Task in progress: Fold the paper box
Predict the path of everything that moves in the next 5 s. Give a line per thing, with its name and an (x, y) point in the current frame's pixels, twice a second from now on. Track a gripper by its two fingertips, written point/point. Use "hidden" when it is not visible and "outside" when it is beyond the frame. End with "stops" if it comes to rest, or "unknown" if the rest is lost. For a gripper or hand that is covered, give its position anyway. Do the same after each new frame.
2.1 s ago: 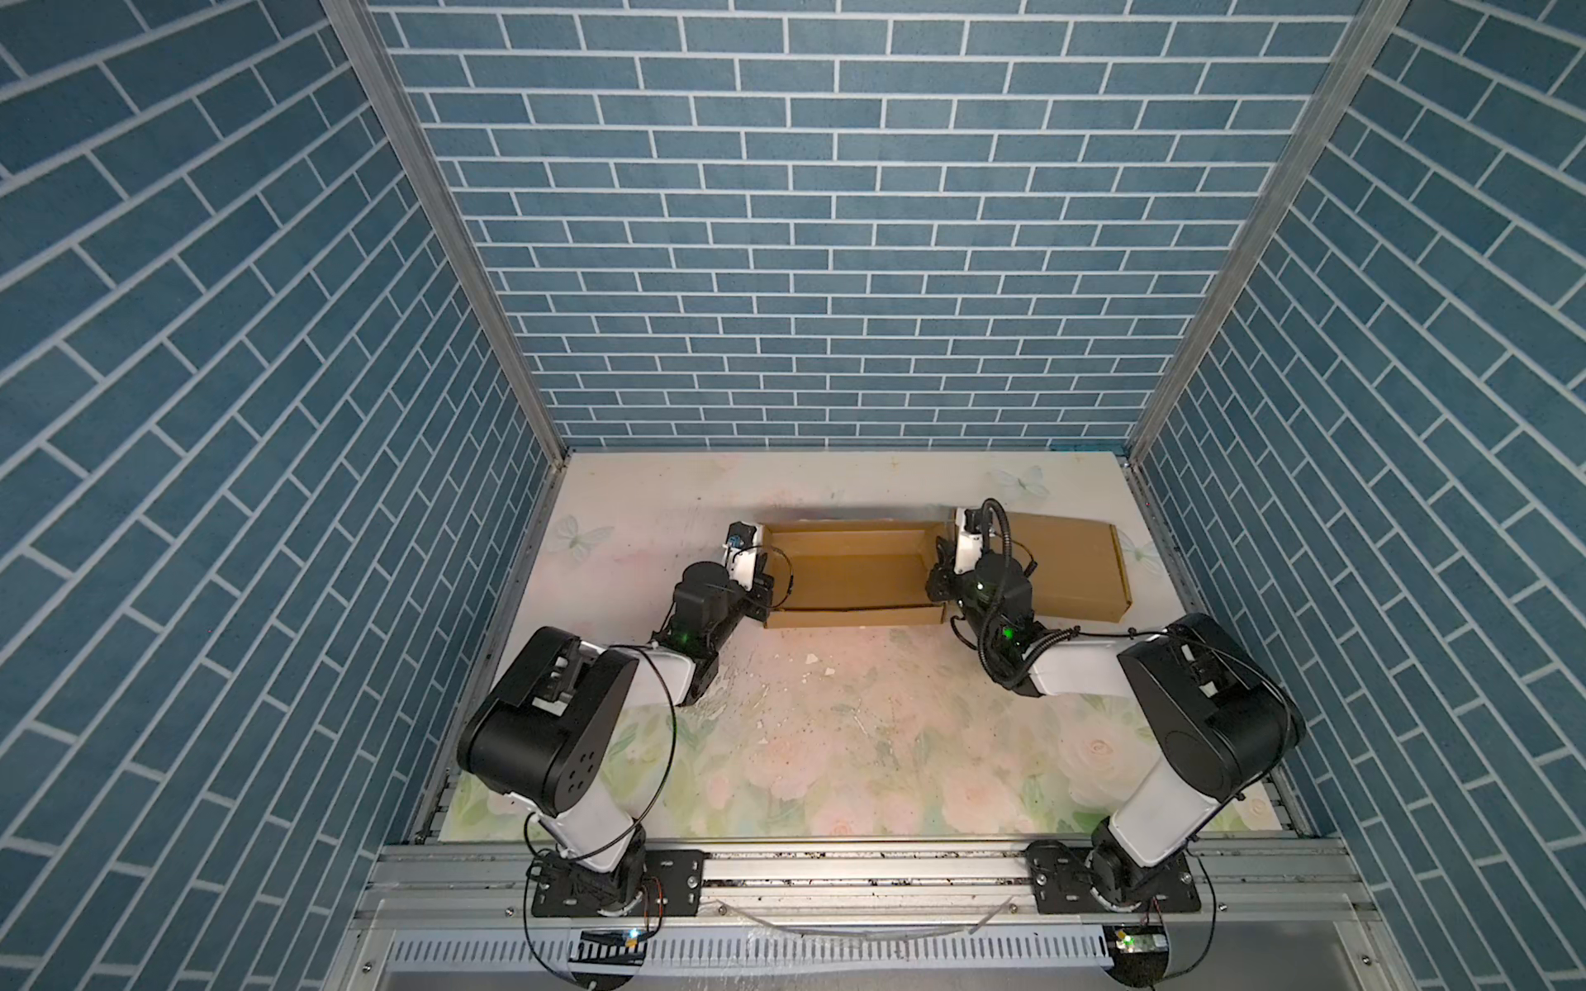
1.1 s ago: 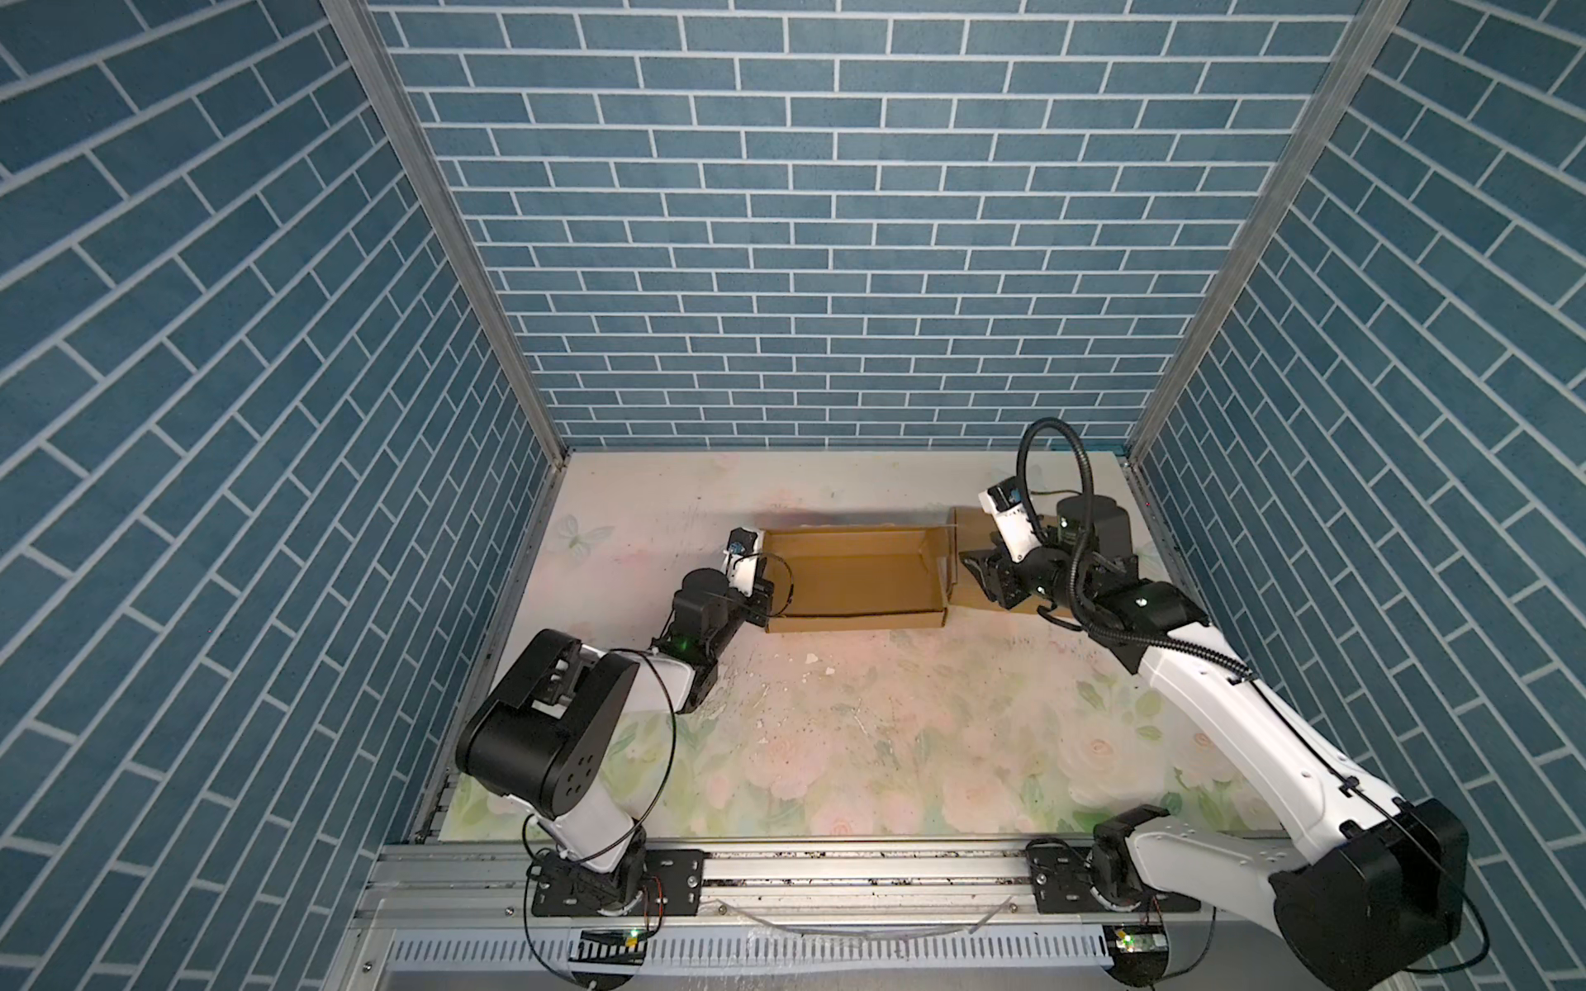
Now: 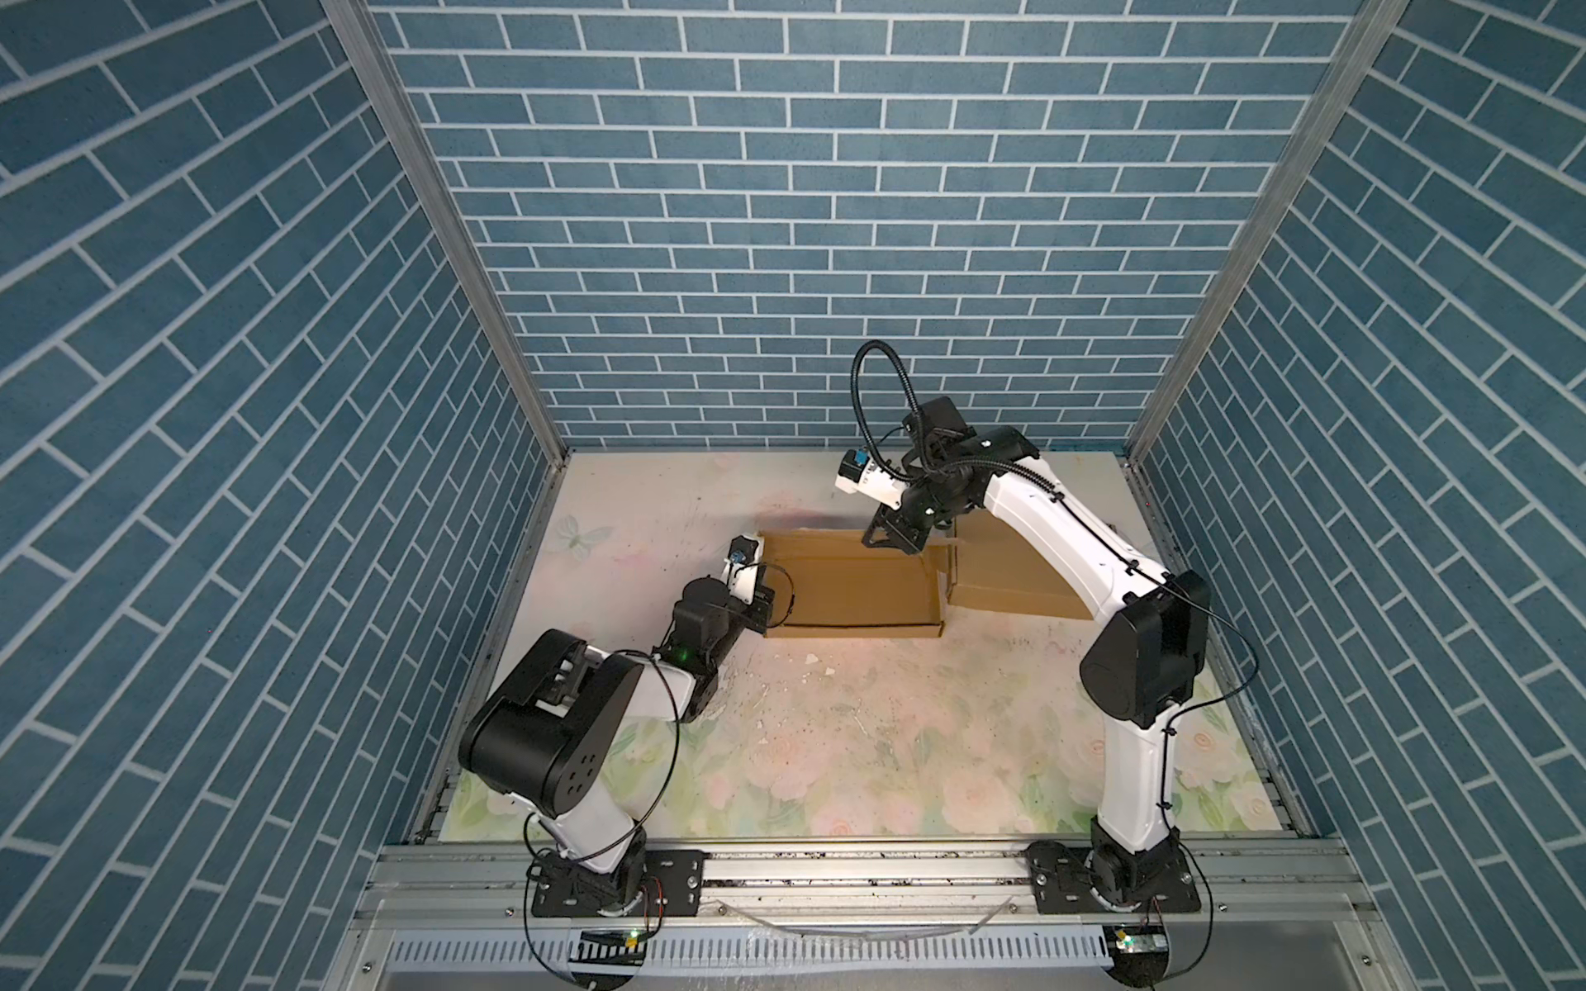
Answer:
robot's left gripper: (764, 567)/(764, 567) (751, 579)/(761, 582) (701, 550)/(718, 552) (692, 508)/(724, 511) (744, 539)/(770, 543) (770, 566)/(790, 569) (752, 568)/(777, 570) (720, 540)/(760, 539) (744, 565)/(774, 560) (755, 562)/(768, 557) (748, 562)/(757, 557)
robot's right gripper: (865, 543)/(868, 538) (866, 572)/(867, 570) (864, 582)/(864, 581) (834, 625)/(836, 620) (830, 639)/(840, 616) (867, 578)/(882, 573) (894, 578)/(913, 575) (954, 561)/(994, 570) (917, 582)/(953, 600) (906, 591)/(941, 615) (895, 592)/(926, 621)

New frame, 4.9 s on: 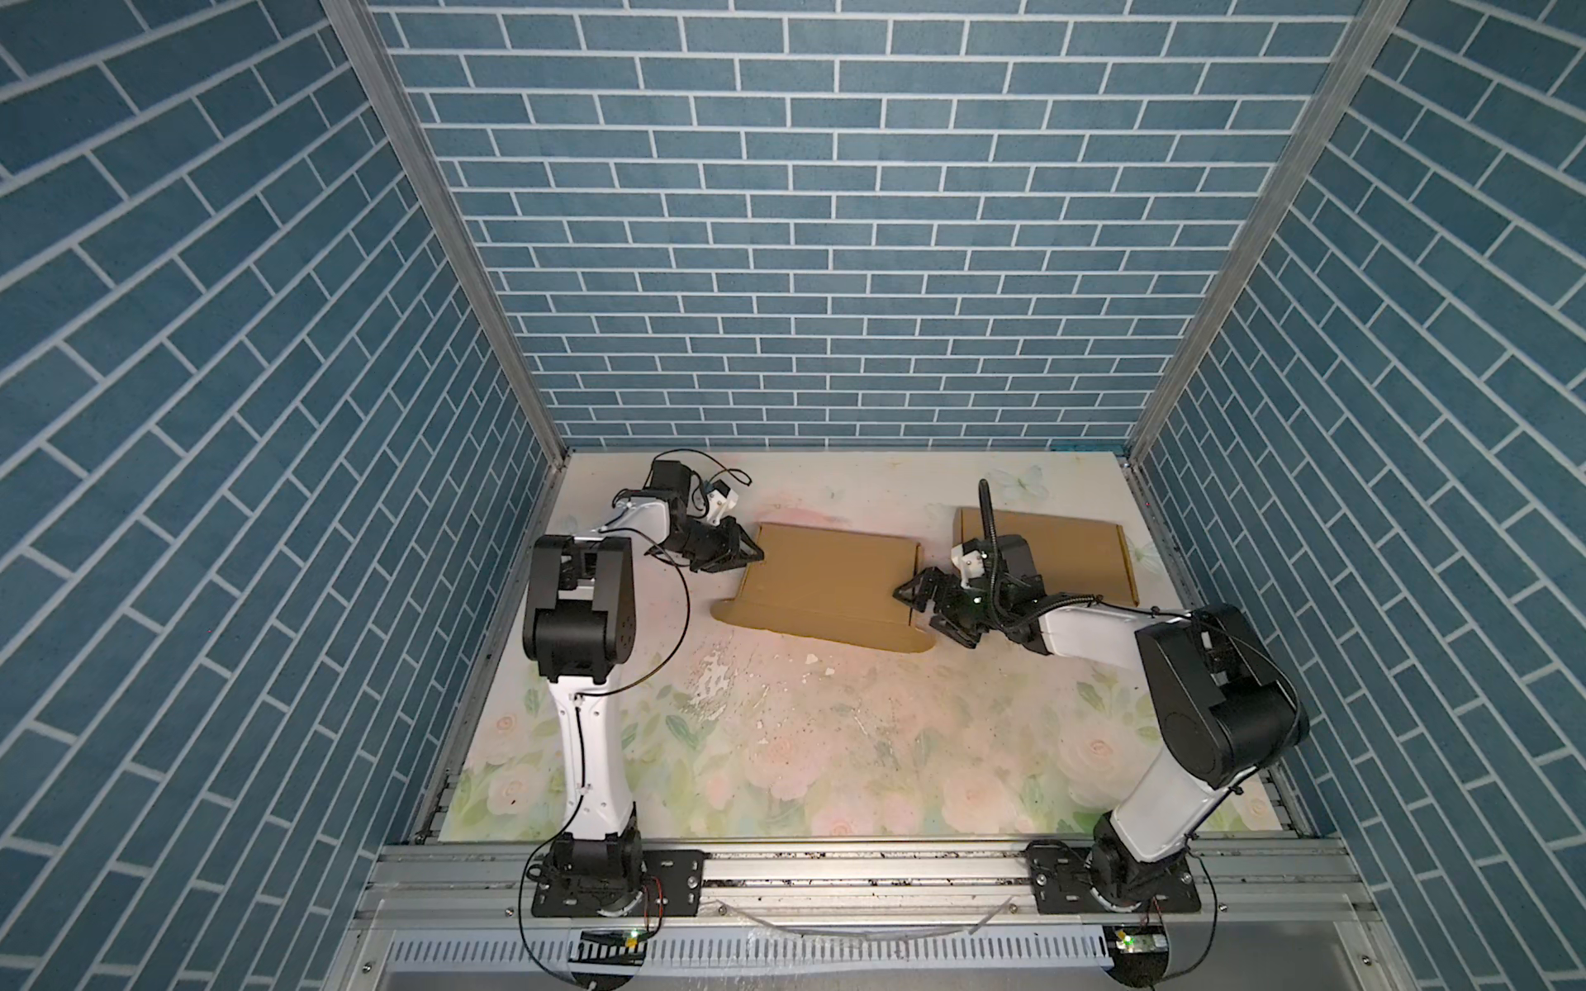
brown cardboard box: (830, 587) (825, 585) (818, 580) (830, 557) (842, 554) (841, 572) (843, 581) (845, 587) (844, 587) (841, 591) (843, 611)
robot's left gripper: (750, 561)/(759, 557) (747, 562)/(756, 557) (729, 565)/(751, 555) (700, 529)/(736, 532) (781, 563)/(801, 611) (798, 563)/(807, 612) (805, 584)/(811, 634) (801, 585)/(805, 626) (800, 586)/(803, 618) (796, 588)/(800, 618) (786, 610)/(789, 644)
robot's right gripper: (897, 592)/(930, 620) (886, 584)/(910, 613) (877, 582)/(889, 603) (895, 559)/(901, 582) (908, 553)/(910, 579) (910, 569)/(914, 598) (914, 574)/(917, 604) (917, 581)/(920, 612) (916, 578)/(920, 610) (922, 557)/(924, 600) (971, 550)/(972, 592)

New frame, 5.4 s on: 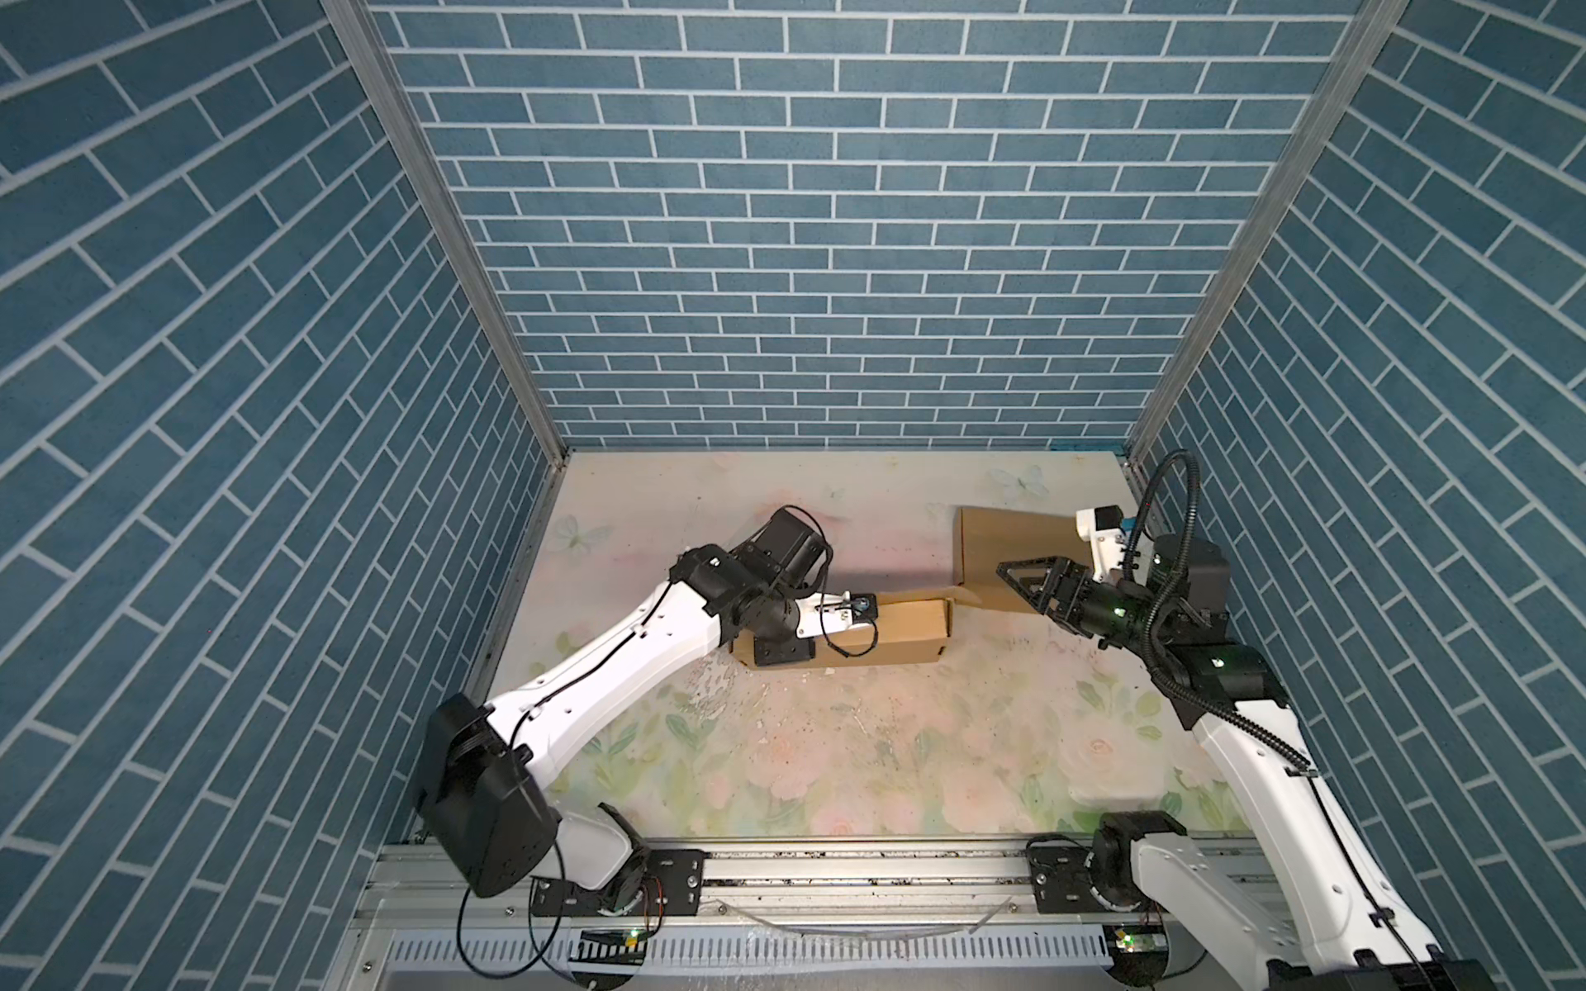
robot's right gripper: (1000, 568)/(1018, 582) (957, 602)/(983, 609) (945, 615)/(964, 619) (944, 614)/(964, 618) (943, 617)/(956, 619) (959, 600)/(986, 600) (967, 611)/(986, 608) (961, 601)/(961, 601) (954, 589)/(954, 589) (950, 583)/(950, 583) (955, 596)/(958, 597)

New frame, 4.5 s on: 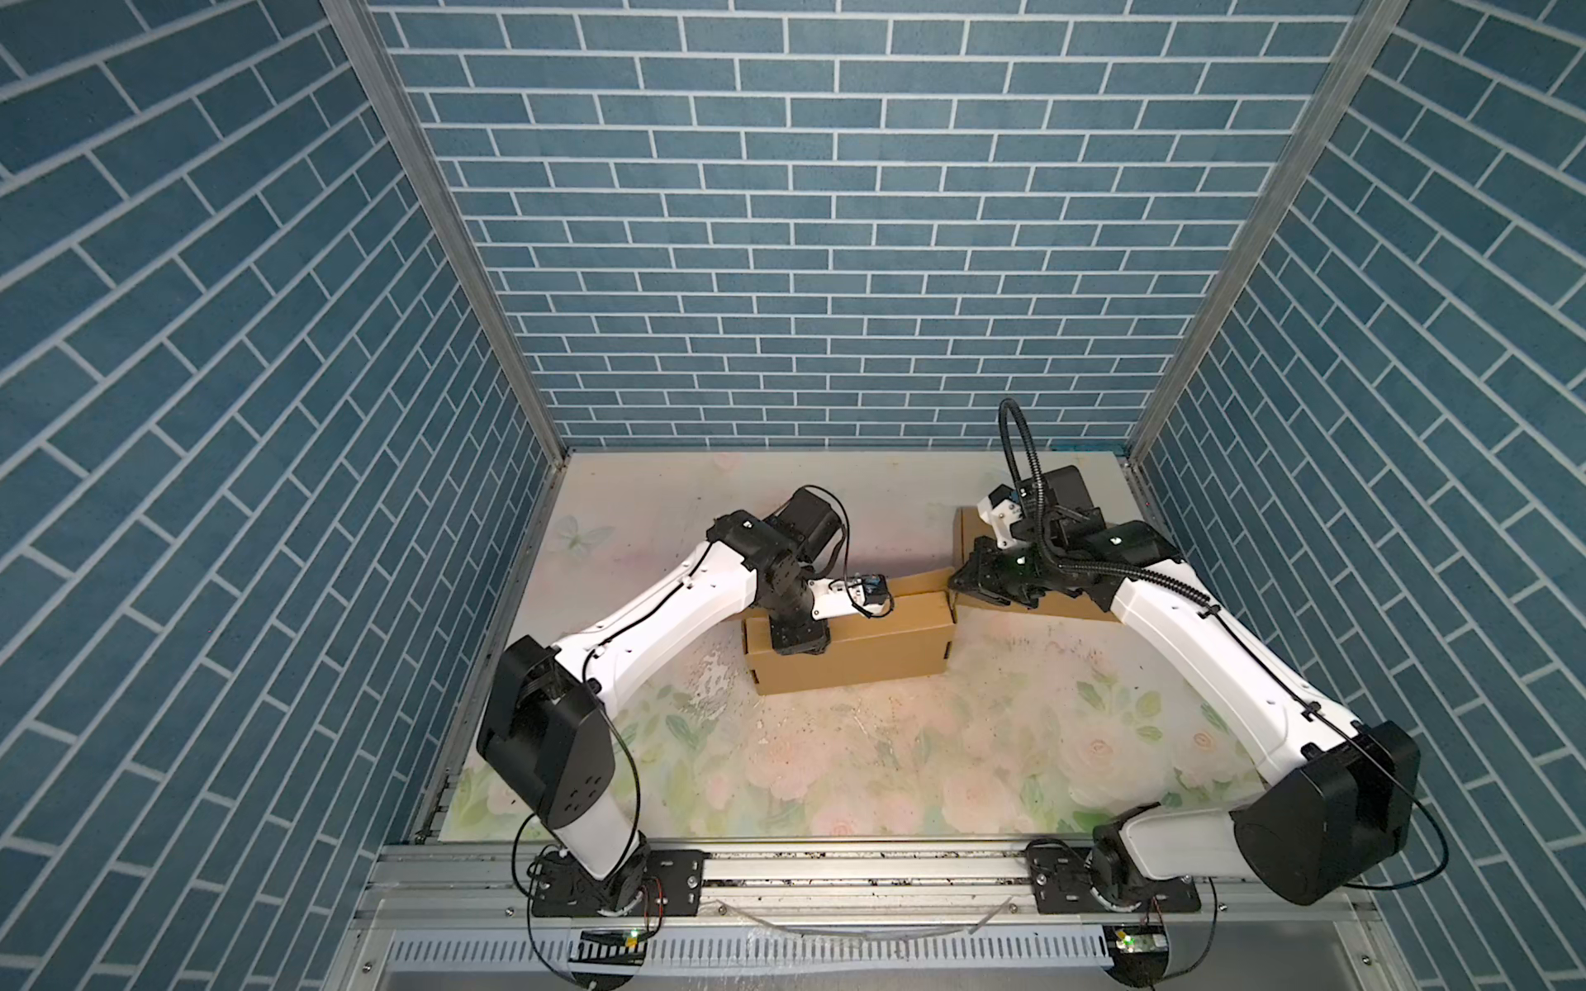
robot's left gripper: (816, 623)/(820, 652) (819, 625)/(822, 655) (819, 625)/(823, 655) (818, 624)/(821, 654) (819, 624)/(823, 654) (817, 613)/(822, 654) (791, 575)/(807, 618) (717, 584)/(744, 603) (731, 585)/(745, 594) (731, 555)/(757, 572) (749, 571)/(751, 572)

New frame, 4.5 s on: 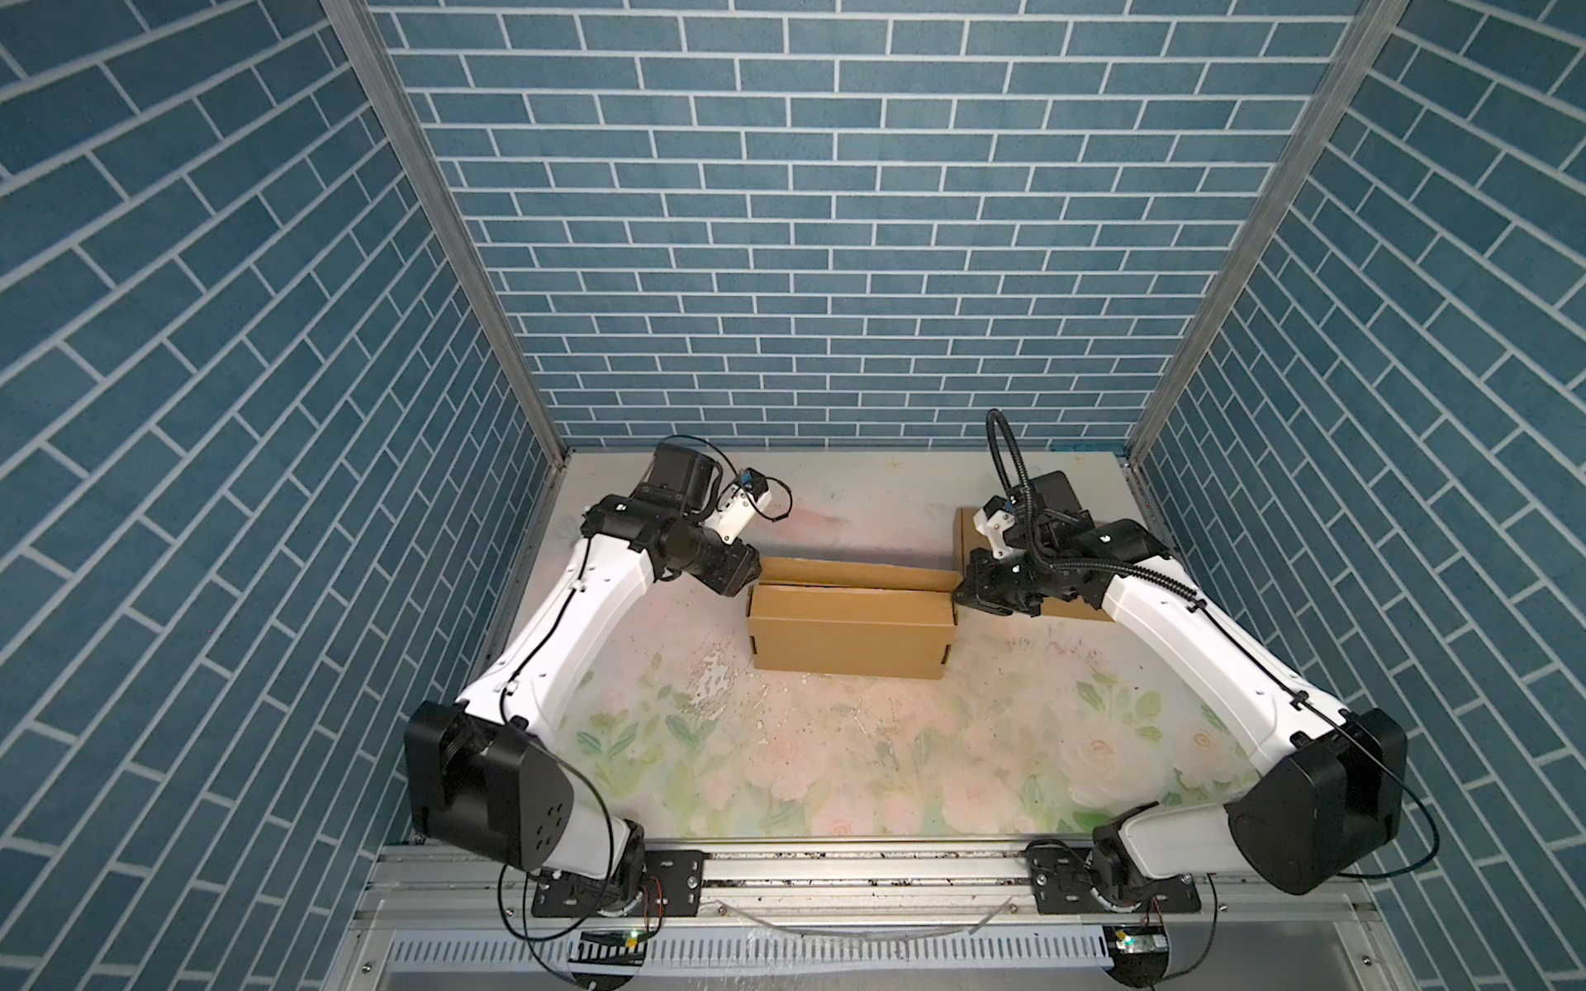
robot's left gripper: (731, 555)/(757, 572) (749, 571)/(751, 572) (751, 578)/(753, 578) (751, 582)/(753, 582) (751, 587)/(753, 587) (750, 599)/(751, 599) (753, 591)/(754, 591) (756, 587)/(757, 587) stops
robot's right gripper: (955, 597)/(955, 598) (954, 597)/(954, 597) (953, 595)/(953, 596) (950, 591)/(950, 591) (949, 590)/(950, 590) (948, 591)/(949, 591) (949, 592)/(950, 592) (952, 597)/(953, 597) (957, 596)/(958, 596) (947, 588)/(997, 578) (901, 621)/(927, 568)

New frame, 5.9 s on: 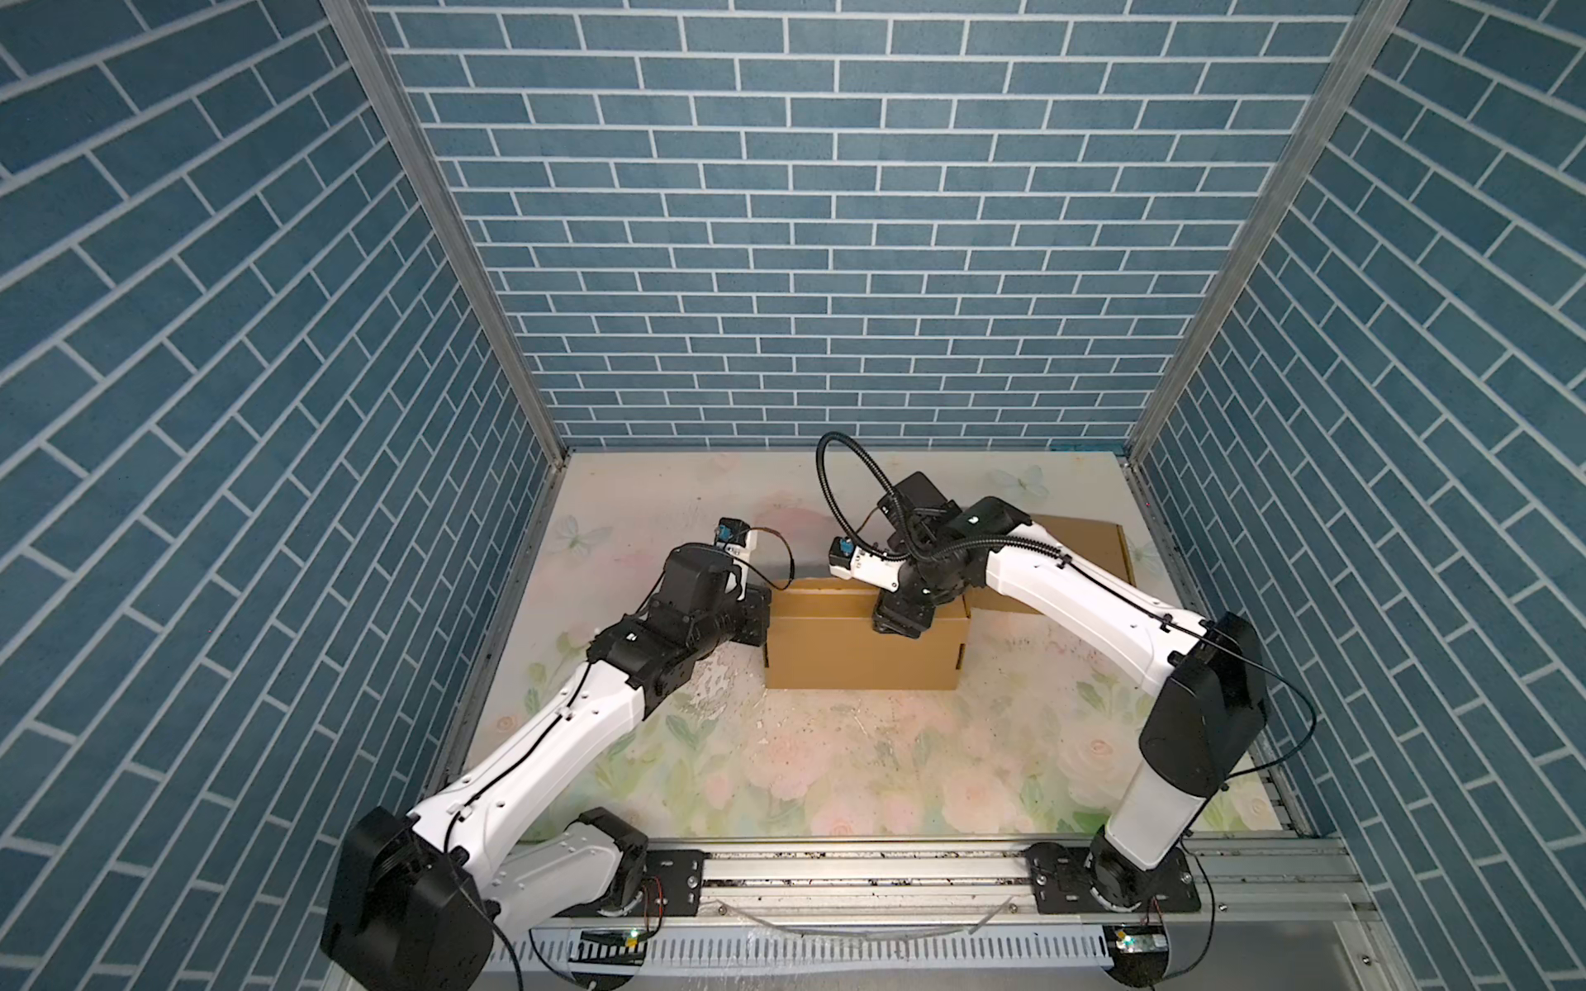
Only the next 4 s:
robot's left gripper: (766, 595)/(768, 595) (754, 605)/(776, 609) (721, 581)/(747, 571) (737, 564)/(760, 550) (735, 575)/(752, 566) (730, 580)/(749, 569) (743, 578)/(756, 572) stops
robot's right gripper: (876, 628)/(888, 590) (871, 626)/(880, 593) (857, 615)/(868, 583) (855, 613)/(866, 582) (854, 613)/(865, 583) (854, 614)/(864, 583) (850, 616)/(864, 580) (907, 559)/(935, 545) (941, 603)/(962, 613)

